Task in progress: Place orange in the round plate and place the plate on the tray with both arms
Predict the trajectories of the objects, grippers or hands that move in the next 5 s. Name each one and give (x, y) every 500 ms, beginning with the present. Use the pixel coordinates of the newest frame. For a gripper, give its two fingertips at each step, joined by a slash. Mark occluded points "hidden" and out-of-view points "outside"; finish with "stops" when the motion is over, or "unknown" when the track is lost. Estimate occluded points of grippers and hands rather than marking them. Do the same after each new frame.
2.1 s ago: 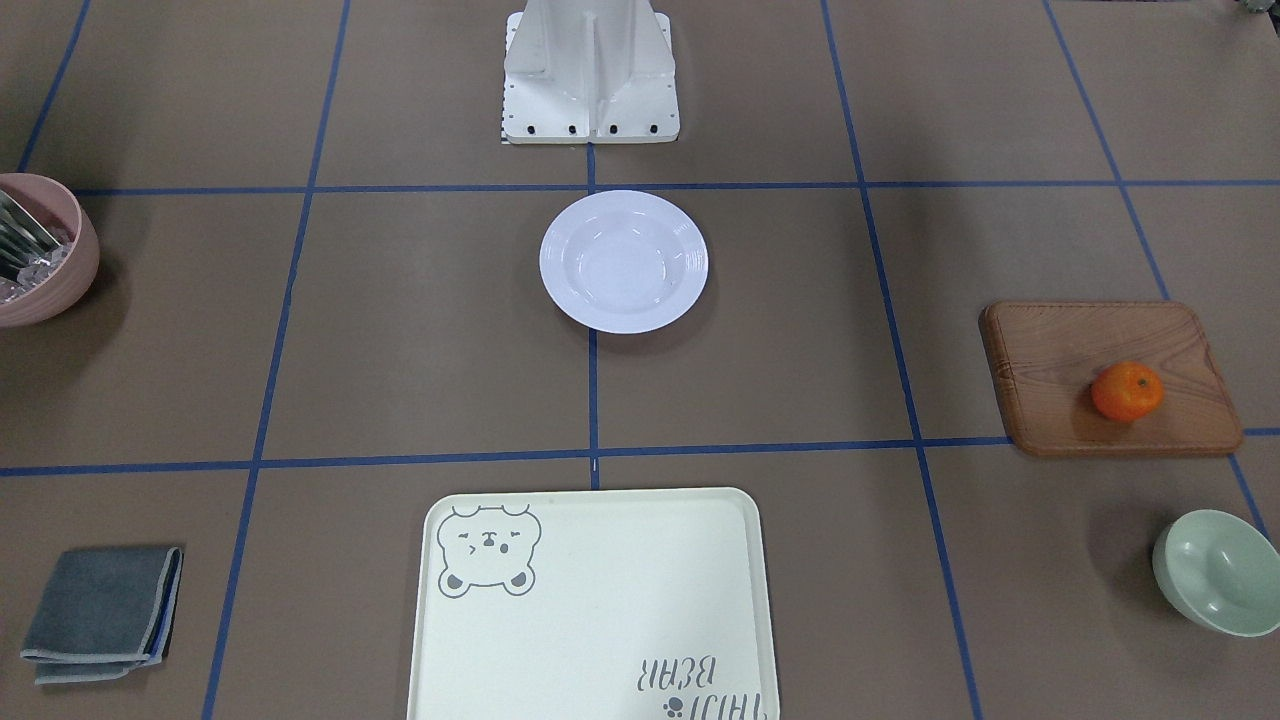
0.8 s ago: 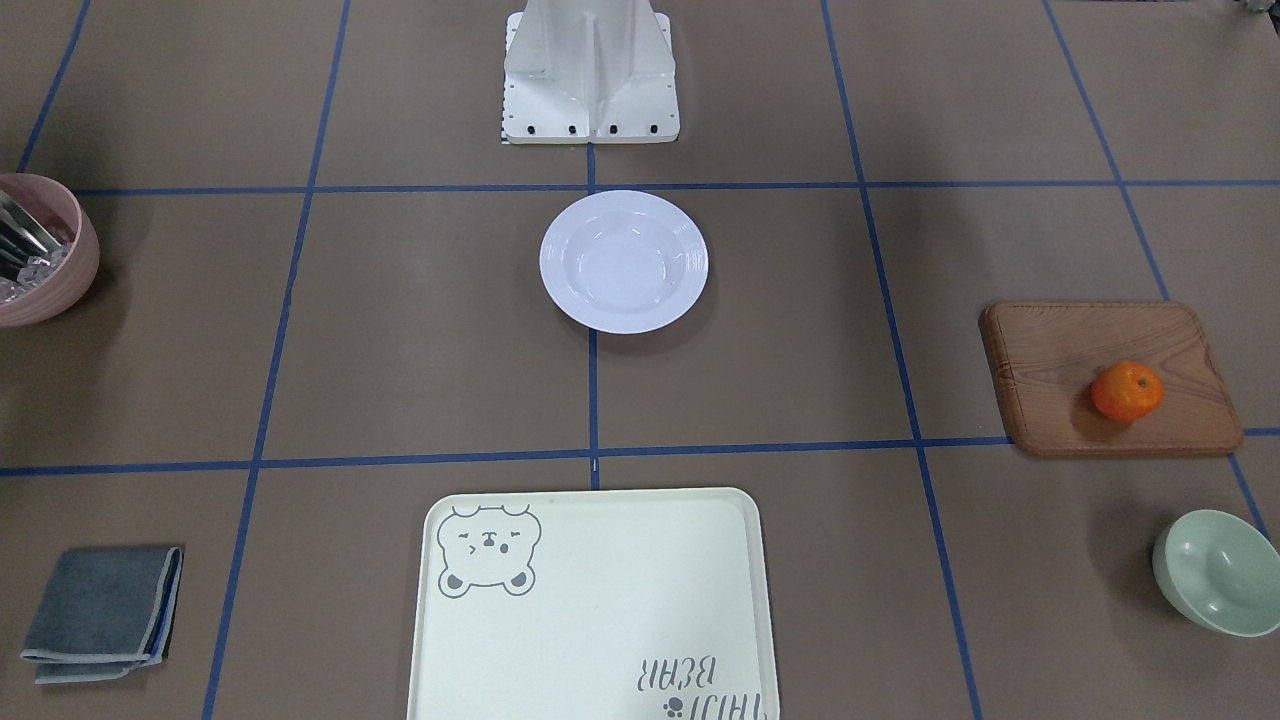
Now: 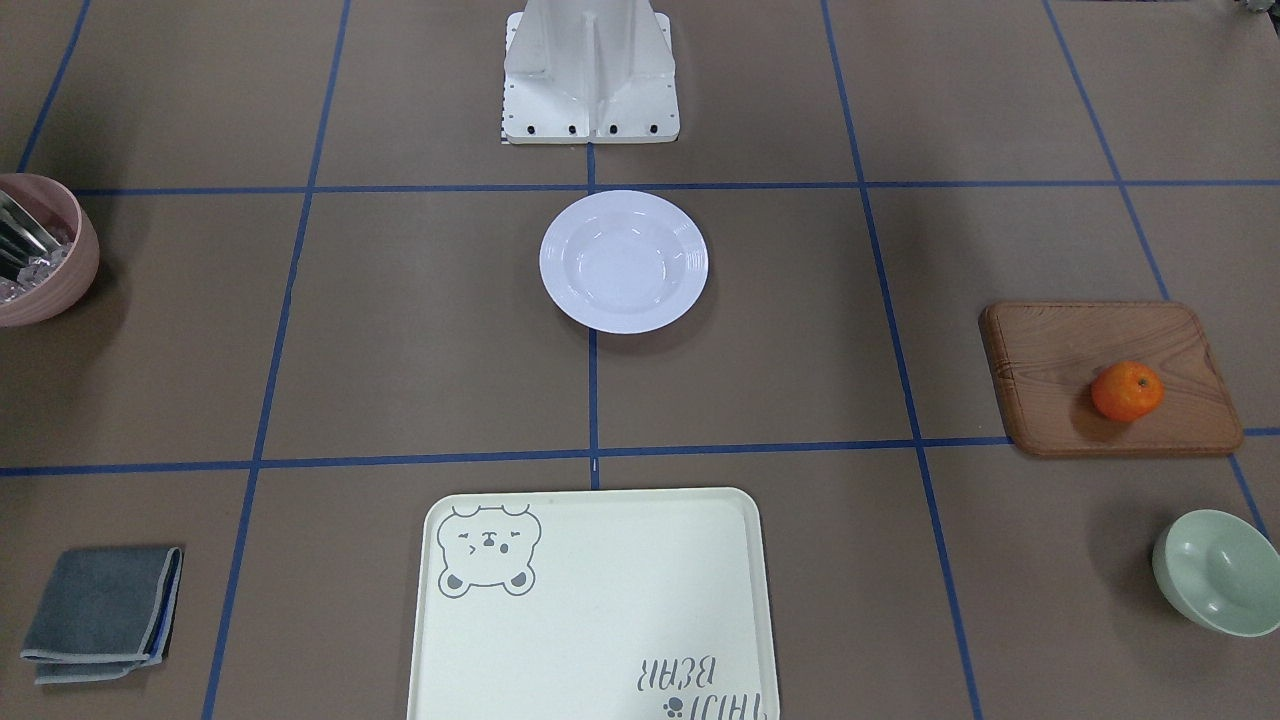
orange: (1126, 392) (1126, 392) (1126, 392) (1126, 392) (1126, 392) (1126, 392) (1125, 392) (1124, 392) (1007, 384) (835, 355) (738, 308)
robot's left gripper: outside outside outside/(1199, 332) (1218, 366)/(1144, 351) (1181, 391)/(1109, 375) (1169, 398)/(1097, 382) (1152, 399)/(1096, 386) (1154, 399)/(1097, 383) (1070, 387)/(1010, 375) (816, 353)/(758, 353) (695, 294)/(641, 295)
robot's right gripper: outside outside (53, 305)/outside (140, 314)/(54, 317) (146, 315)/(60, 318) (146, 315)/(61, 318) (147, 317)/(61, 319) (151, 316)/(65, 319) (189, 322)/(105, 328) (295, 319)/(218, 325) (411, 299)/(347, 296)

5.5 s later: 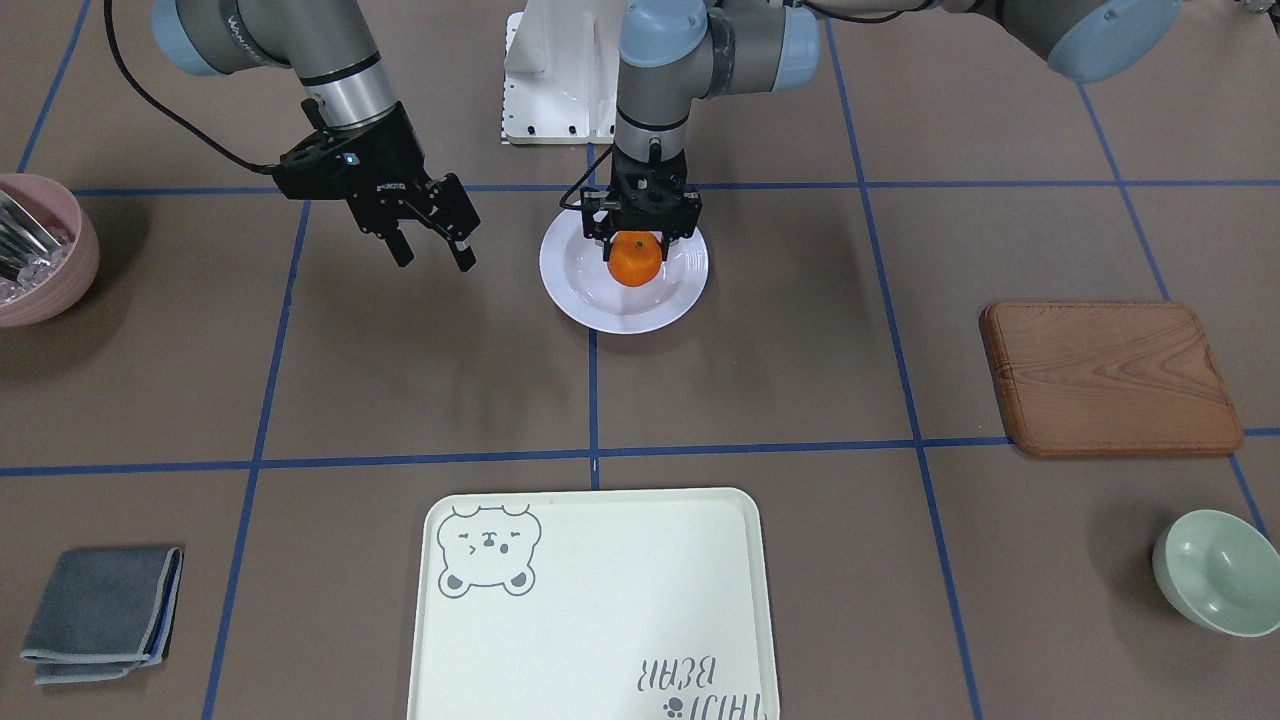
robot's left gripper: (662, 259)/(611, 259) (663, 250)/(598, 248) (723, 269)/(648, 262) (981, 360)/(894, 343) outside/(1213, 388) outside outside stops
robot's right gripper: (467, 267)/(410, 264) (483, 253)/(426, 251) (508, 233)/(454, 234) (534, 208)/(489, 208) (549, 184)/(510, 185) (562, 190)/(523, 190) (575, 216)/(536, 213) (588, 232)/(556, 228) (587, 238)/(561, 235) (580, 241)/(569, 240) (589, 237)/(582, 236)

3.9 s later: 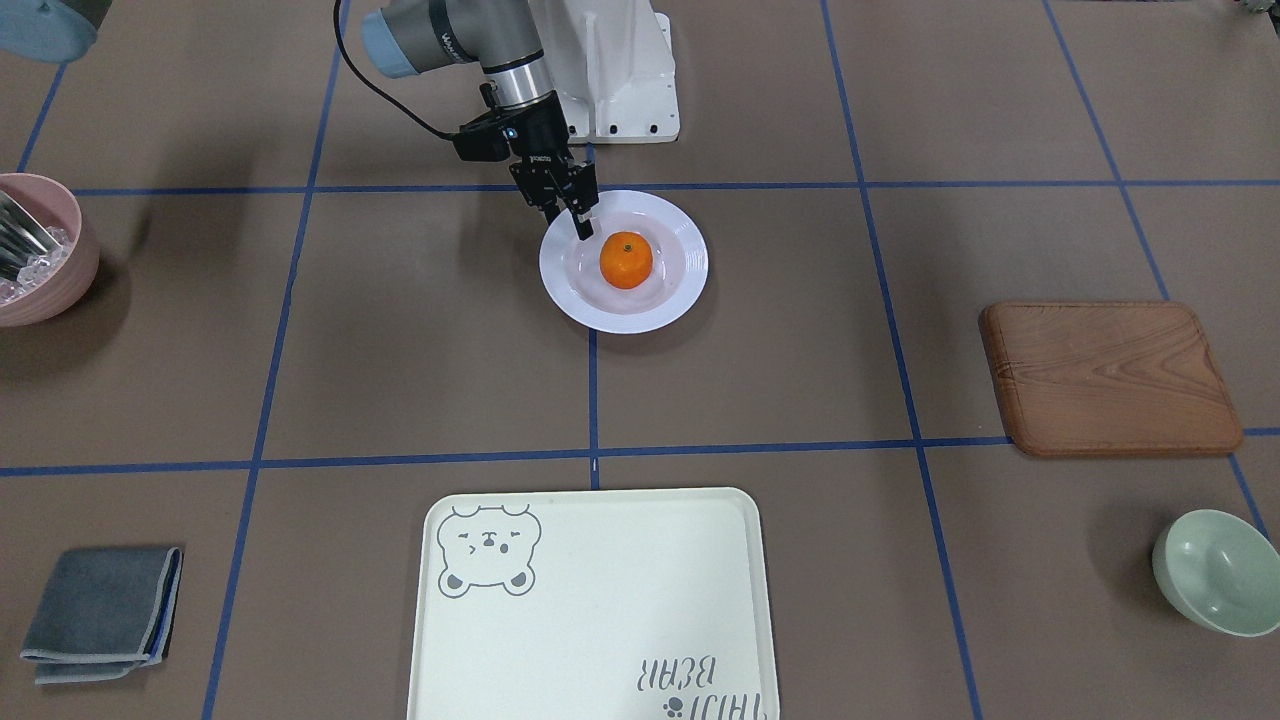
orange: (626, 260) (634, 265) (642, 269) (655, 287) (660, 296) (652, 334) (639, 401) (620, 485) (599, 580) (580, 660) (583, 648)
round white plate: (624, 262) (632, 267) (640, 271) (642, 271) (642, 272) (634, 306) (621, 367) (607, 448) (591, 541) (579, 621) (587, 616)
robot's right gripper: (587, 238)/(560, 234) (580, 241)/(569, 239) (588, 237)/(580, 237) (592, 230)/(589, 230) (594, 227)/(592, 227) (593, 234)/(591, 234) (565, 281)/(565, 281) (562, 410)/(562, 409) (560, 518)/(560, 516) (551, 546)/(551, 545) (574, 526)/(573, 521)

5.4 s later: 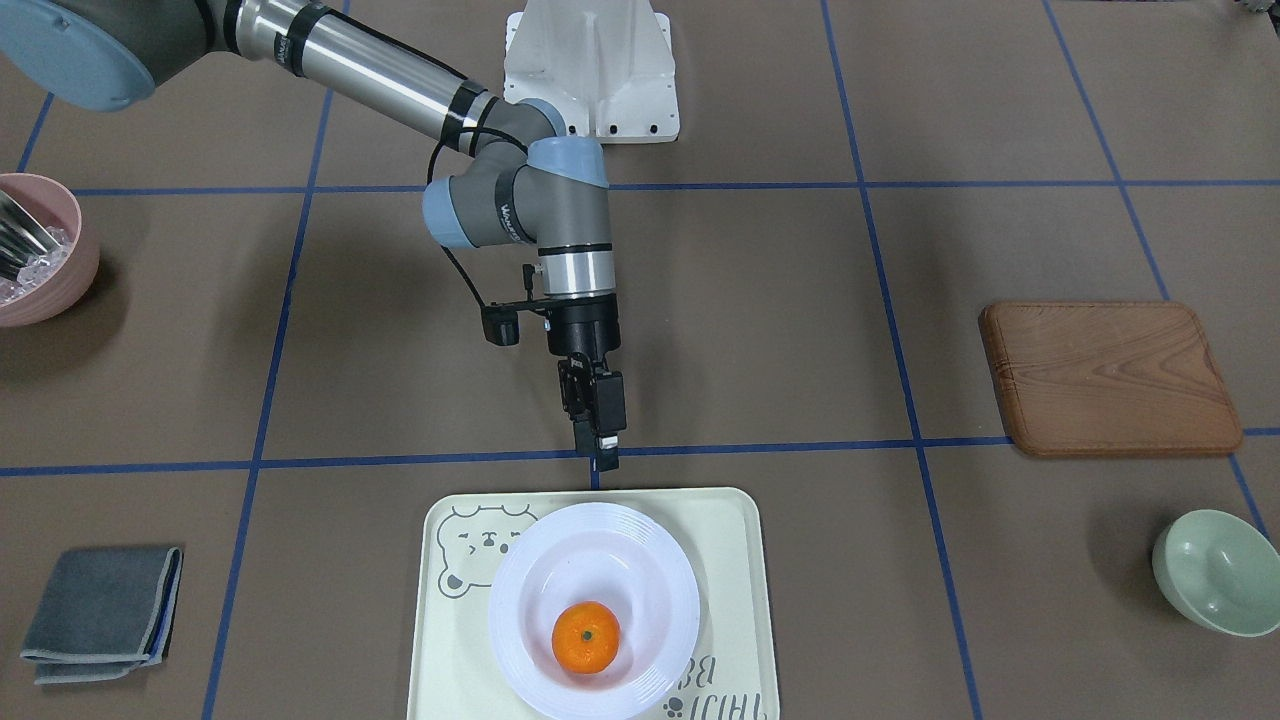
robot's right gripper: (606, 470)/(586, 455) (586, 433)/(531, 409) (378, 422)/(292, 406) (27, 411)/outside outside outside outside outside outside outside outside

